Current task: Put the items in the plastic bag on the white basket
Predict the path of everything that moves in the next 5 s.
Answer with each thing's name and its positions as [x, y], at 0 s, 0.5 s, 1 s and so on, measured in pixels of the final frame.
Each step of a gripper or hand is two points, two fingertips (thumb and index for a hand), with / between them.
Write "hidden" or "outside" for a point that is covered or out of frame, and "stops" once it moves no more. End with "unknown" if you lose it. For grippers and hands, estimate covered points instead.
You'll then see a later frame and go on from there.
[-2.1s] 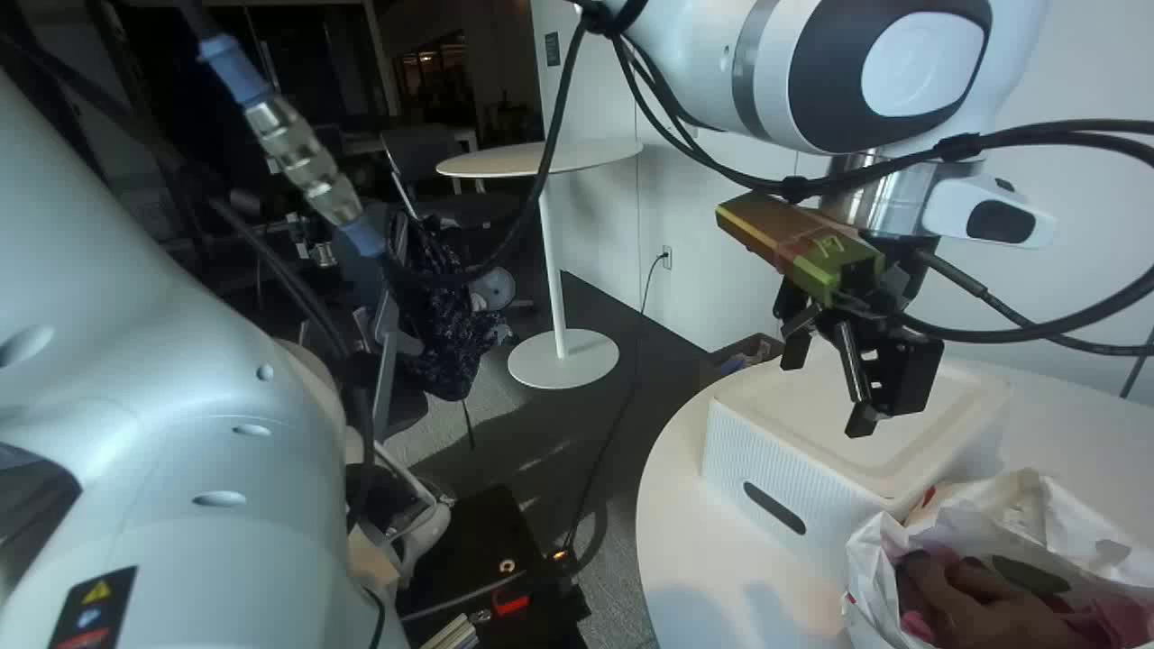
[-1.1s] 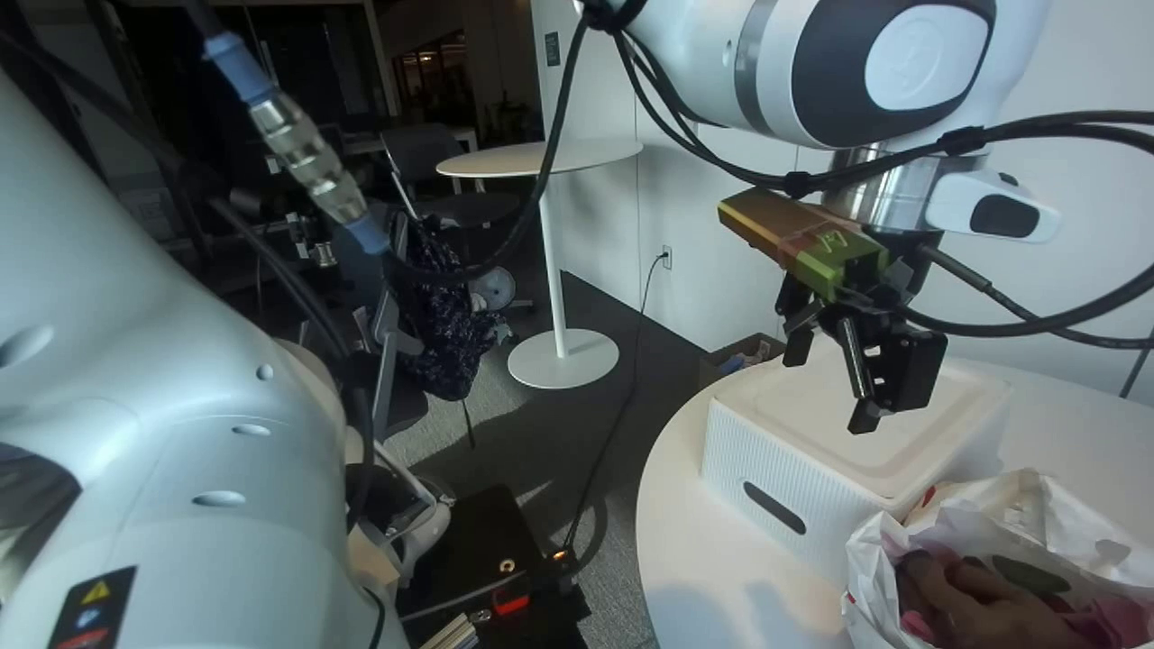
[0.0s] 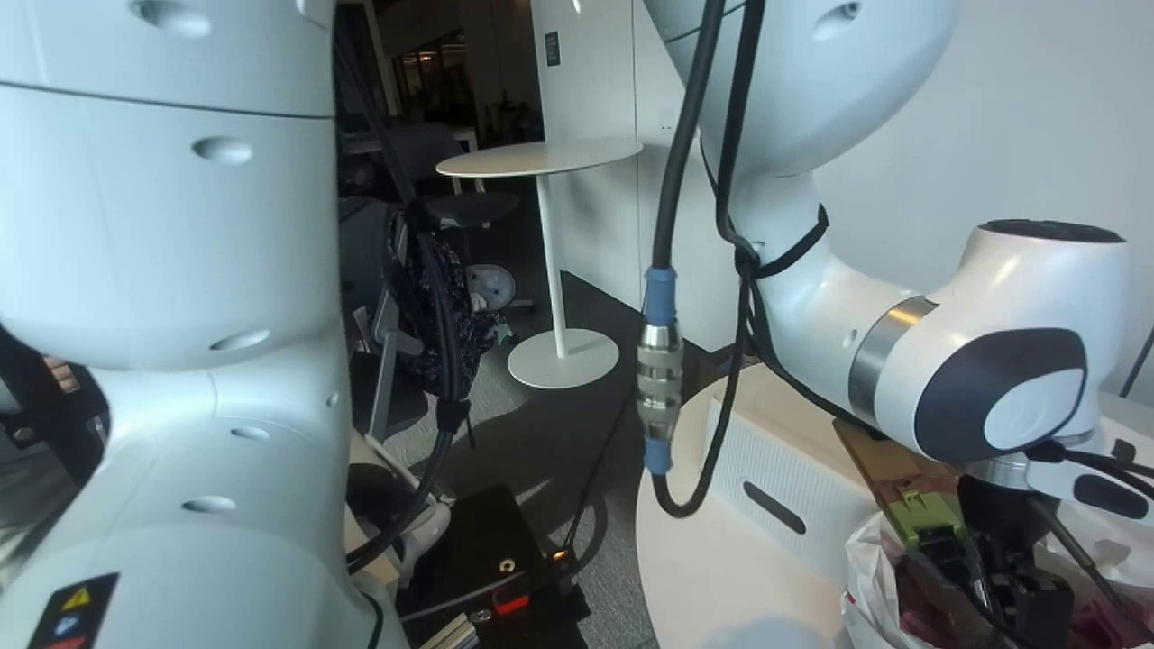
human hand: outside outside outside outside outside outside [27, 281]/[52, 296] outside outside outside [60, 319]/[88, 330]
gripper: outside/[939, 561] outside/[1041, 623] outside/[995, 616] outside/[981, 598] outside/[968, 616] outside outside [1052, 640]/[1032, 613] outside/[973, 587] outside/[989, 586] outside/[1008, 624]

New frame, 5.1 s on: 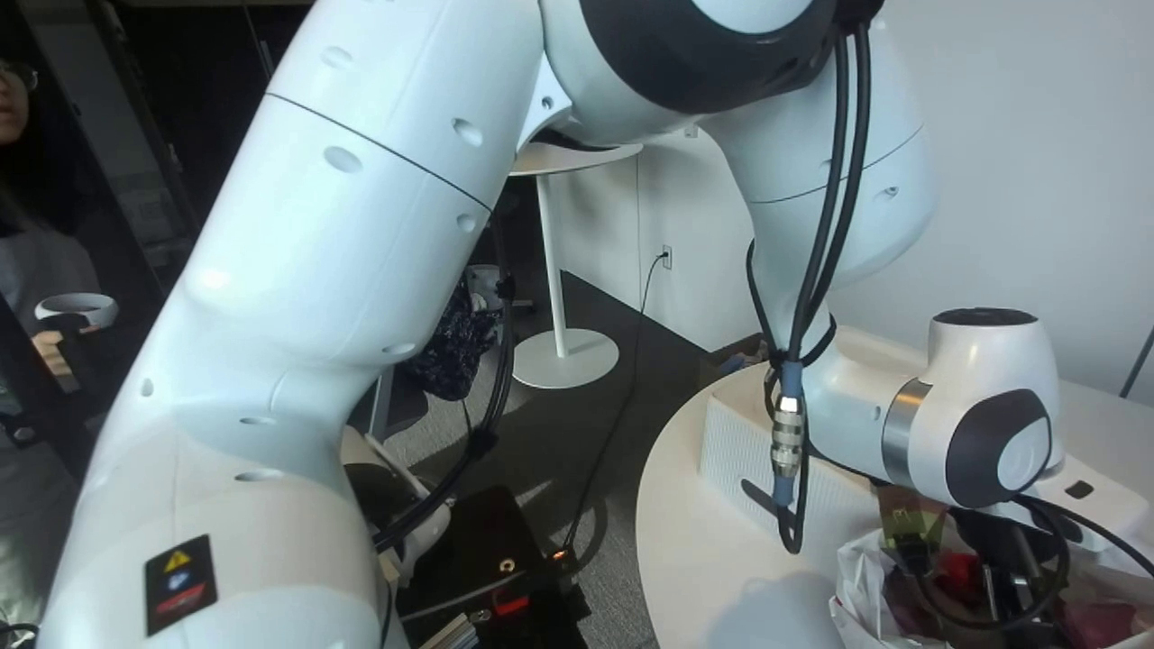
brown plush toy: [986, 629] [972, 608] [957, 588] [959, 441] [919, 411] [895, 396] [878, 382] [862, 370] stops
pink cloth: [983, 631] [976, 631] [970, 631] [957, 607] stops
human hand: [60, 319]/[88, 330] outside outside outside outside outside outside [144, 142]/[153, 166] outside outside outside
gripper: outside/[1009, 626] [992, 633]/[988, 624] [954, 585]/[949, 577] [960, 434]/[953, 429] [917, 387]/[909, 382] [891, 391]/[884, 386] [873, 371]/[865, 367] [886, 370]/[857, 354] [935, 372]/[886, 342] [964, 478]/[928, 430] [1009, 602]/[1001, 541]

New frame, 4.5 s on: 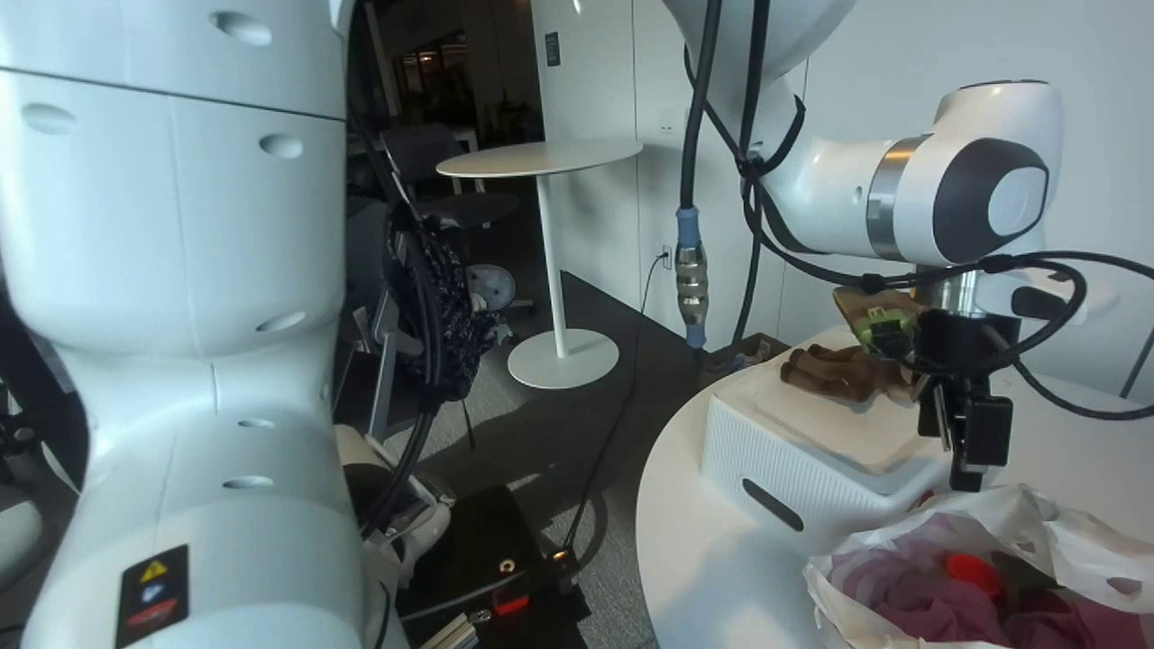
pink cloth: [956, 604] [956, 604] [956, 604] [963, 606] [971, 610] [978, 614] [982, 618] [980, 608] [965, 584] [919, 527] [949, 456]
white plastic bag: [986, 586] [986, 586] [986, 586] [992, 588] [998, 591] [1003, 594] [1001, 597] [995, 587] [990, 571] [987, 559] [990, 550]
dark green soft object: [1026, 580] [1026, 580] [1026, 580] [1026, 580] [1026, 580] [1026, 581] [1025, 583] [1000, 566] [932, 519] [886, 446] [901, 368]
human hand: outside outside outside outside outside outside outside [95, 278]/[114, 302] [68, 217]/[93, 243] [18, 164]/[47, 184] outside
gripper: [966, 487]/[932, 437] [1010, 610]/[1004, 549] outside/[1011, 606] [1068, 630]/[1063, 575] [1084, 634]/[1076, 578] outside/[1080, 620] outside/[1079, 645] [1069, 636]/[1068, 628] [991, 571]/[989, 565] [940, 480]/[936, 478] [992, 360]/[986, 359]

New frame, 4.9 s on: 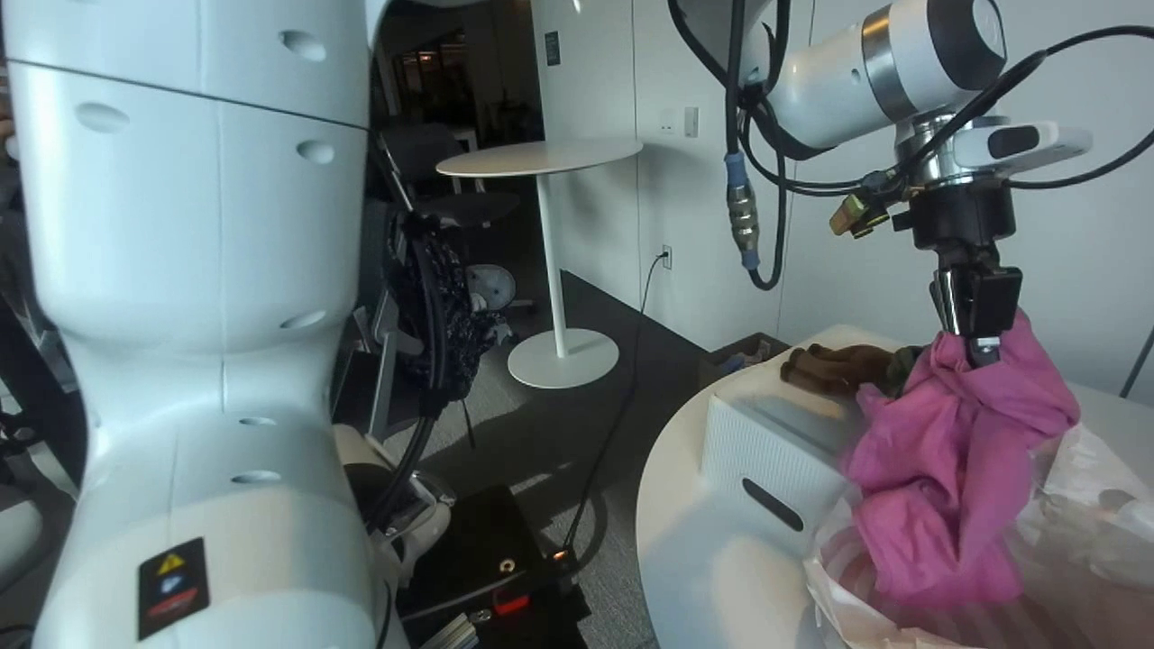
pink cloth: [954, 460] [917, 431] [880, 403] [846, 377] stops
dark green soft object: [907, 370] [861, 361] [816, 352] [774, 344] [785, 340] stops
human hand: outside outside outside outside [115, 115]/[142, 150] [19, 115]/[60, 146] outside outside outside outside [108, 416]/[124, 424]
gripper: [992, 378]/[985, 377] [957, 287]/[951, 285] [873, 321]/[869, 317] [839, 316]/[834, 311] [881, 327]/[857, 308] [891, 311]/[864, 278] [931, 323]/[912, 284] [952, 369]/[945, 326] [954, 476]/[963, 426] [930, 558]/[942, 507] [997, 617]/[995, 557]

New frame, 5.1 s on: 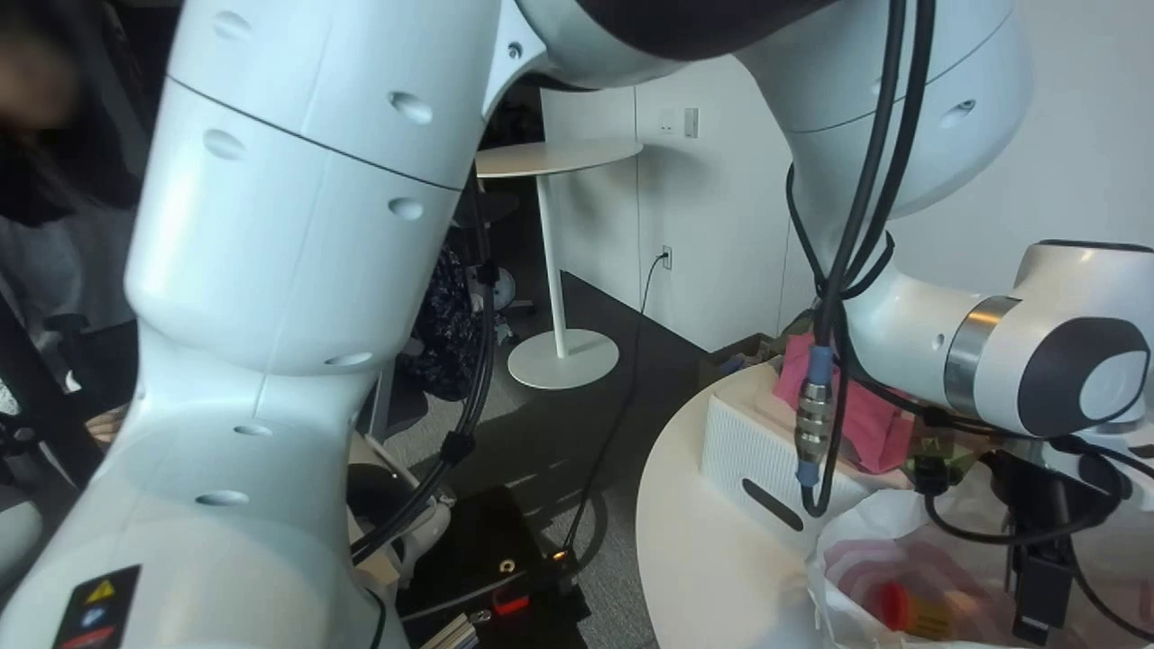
white plastic bag: [990, 552] [991, 557] [991, 562] [993, 568] [995, 573] [997, 579] [1000, 583] [998, 581] [994, 573] [994, 566] [995, 559]
small yellow container with red lid: [916, 613] [915, 612] [915, 612] [914, 611] hidden hidden hidden hidden [938, 608] stops
human hand: [108, 416]/[124, 424] [112, 413]/[130, 419] [116, 410]/[135, 414] [119, 407]/[139, 411] outside outside outside outside [50, 296]/[70, 321] outside outside
gripper: [1029, 637]/[1021, 573] outside outside/[1068, 588] outside/[1062, 615] outside outside outside outside outside/[1108, 647] [985, 534]/[957, 501] [858, 395]/[829, 370]

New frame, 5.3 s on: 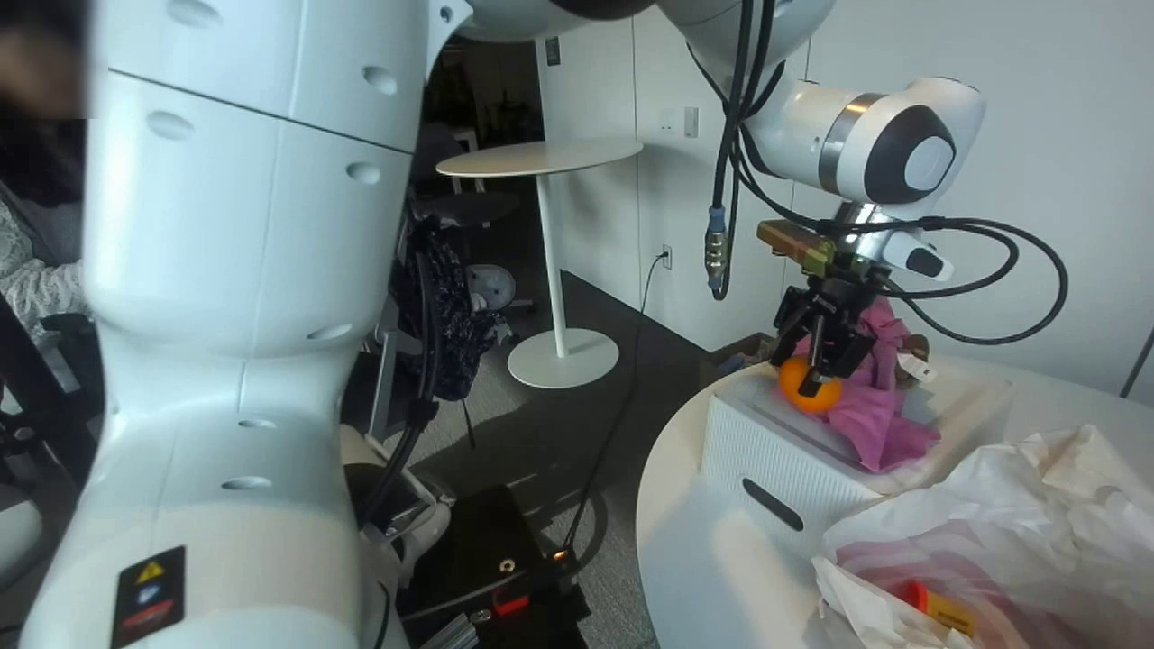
white plastic bag: [995, 555] [995, 555] [995, 555] [995, 555] [995, 555] [995, 556] [996, 561] [998, 567] [1001, 572] stops
human hand: outside outside [92, 172]/[132, 192] [27, 202]/[63, 221] [22, 265]/[45, 281] outside outside outside outside outside outside
gripper: [806, 396]/[779, 370] [789, 408]/[761, 383] [789, 408]/[751, 372] [812, 394]/[775, 350] [909, 455]/[872, 400] [976, 575]/[938, 503] outside/[971, 584] outside/[1001, 610] outside outside outside

